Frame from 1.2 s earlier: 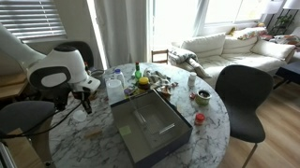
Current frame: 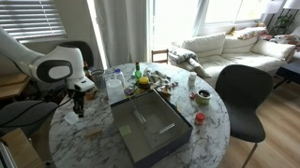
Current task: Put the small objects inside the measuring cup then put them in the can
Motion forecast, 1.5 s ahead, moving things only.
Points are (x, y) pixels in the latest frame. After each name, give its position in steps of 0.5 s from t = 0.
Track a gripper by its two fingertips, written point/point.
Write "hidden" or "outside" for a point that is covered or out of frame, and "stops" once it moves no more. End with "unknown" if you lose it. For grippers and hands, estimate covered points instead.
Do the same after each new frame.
gripper: (82, 117)/(82, 114) (81, 120)/(82, 117) (83, 116)/(85, 109) (76, 99)/(77, 88)

